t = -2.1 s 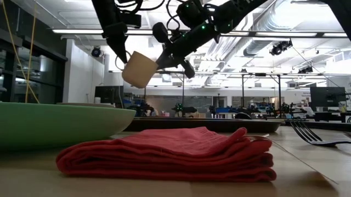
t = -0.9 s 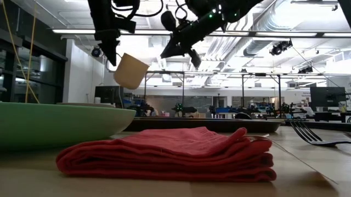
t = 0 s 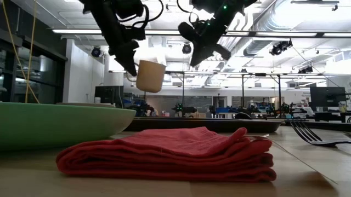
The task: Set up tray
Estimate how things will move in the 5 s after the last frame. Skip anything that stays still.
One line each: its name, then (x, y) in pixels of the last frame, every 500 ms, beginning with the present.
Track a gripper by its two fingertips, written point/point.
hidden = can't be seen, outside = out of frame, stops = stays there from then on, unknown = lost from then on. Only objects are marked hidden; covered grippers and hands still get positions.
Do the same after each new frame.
tan mug: (149, 76) (149, 84) (143, 96) (142, 98) (145, 106) (145, 108) stops
robot's left gripper: (136, 75)/(137, 75) (137, 85)/(139, 85) (133, 94)/(135, 94) (134, 94)/(136, 94) (137, 106)/(139, 105) (135, 108)/(137, 108) (134, 112)/(137, 113) (135, 111)/(139, 111) (135, 111)/(139, 111) (135, 108)/(140, 107) (135, 98)/(139, 98)
robot's right gripper: (192, 65)/(192, 65) (200, 68)/(200, 68) stops

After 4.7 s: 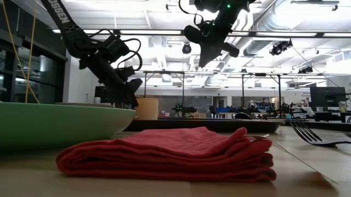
robot's left gripper: (134, 106)/(139, 105) (135, 91)/(139, 90) (129, 66)/(134, 64) (110, 45)/(114, 42) (95, 26)/(99, 21) (86, 23)/(89, 16) (57, 37)/(61, 29) (29, 62)/(33, 58) (28, 69)/(30, 65) (22, 70)/(24, 64) outside/(14, 62)
robot's right gripper: (200, 67)/(200, 67) (200, 67)/(200, 67) (199, 67)/(199, 67) (193, 64)/(193, 64) (187, 57)/(187, 57) (186, 54)/(186, 54) stops

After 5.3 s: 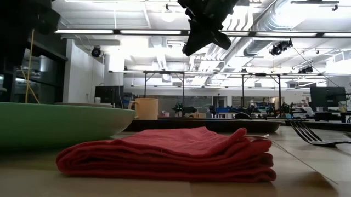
robot's left gripper: outside/(16, 65) outside/(11, 80) outside/(10, 91) outside/(23, 96) outside/(23, 96) outside/(23, 96) outside/(25, 96) outside/(24, 96) outside/(23, 95) outside/(10, 99) outside/(8, 130)
robot's right gripper: (185, 53)/(185, 53) (185, 53)/(185, 53) (185, 53)/(185, 53) (190, 53)/(190, 53) (212, 37)/(212, 37) (235, 33)/(235, 33) (253, 41)/(253, 41) (272, 42)/(272, 42) (279, 53)/(279, 53) (281, 57)/(281, 57) (281, 57)/(281, 57)

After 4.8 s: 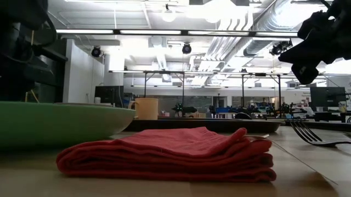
green plate: (39, 124) (43, 124) (46, 124) (49, 122) (48, 115) (49, 94) (57, 60) (83, 22) (108, 12) (126, 14) (156, 16)
robot's left gripper: outside outside/(8, 130) outside outside outside (1, 92)/(2, 92) outside/(0, 76) (32, 44)/(33, 43) (56, 37)/(57, 36) (78, 35)/(79, 34) (111, 39)/(111, 39)

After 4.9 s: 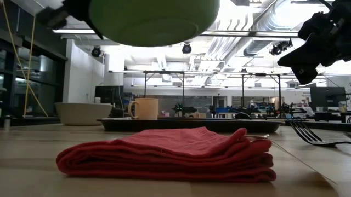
green plate: (154, 15) (163, 20) (171, 26) (178, 34) (186, 44) (193, 51) (194, 59) (193, 72) (192, 85) (189, 91) (186, 97)
robot's left gripper: (106, 37)/(107, 37) (121, 45)/(122, 45) (122, 46)/(122, 46) (134, 54)/(135, 54) (144, 61)/(145, 61) (155, 62)/(155, 62) (154, 66)/(155, 66) (152, 76)/(152, 76) (151, 86)/(151, 86) (150, 90)/(150, 90) (148, 91)/(148, 91)

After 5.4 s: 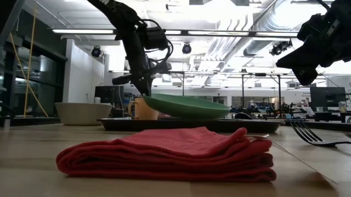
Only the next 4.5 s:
green plate: (186, 107) (181, 111) (179, 112) (178, 113) (180, 117) stops
robot's left gripper: (149, 101)/(150, 101) (143, 108)/(144, 108) (143, 108)/(144, 108) (142, 108)/(143, 108) (140, 109)/(144, 108) (141, 109)/(144, 108) (144, 91)/(147, 89) (145, 50)/(148, 48) (135, 27)/(138, 23) (128, 17)/(131, 13)

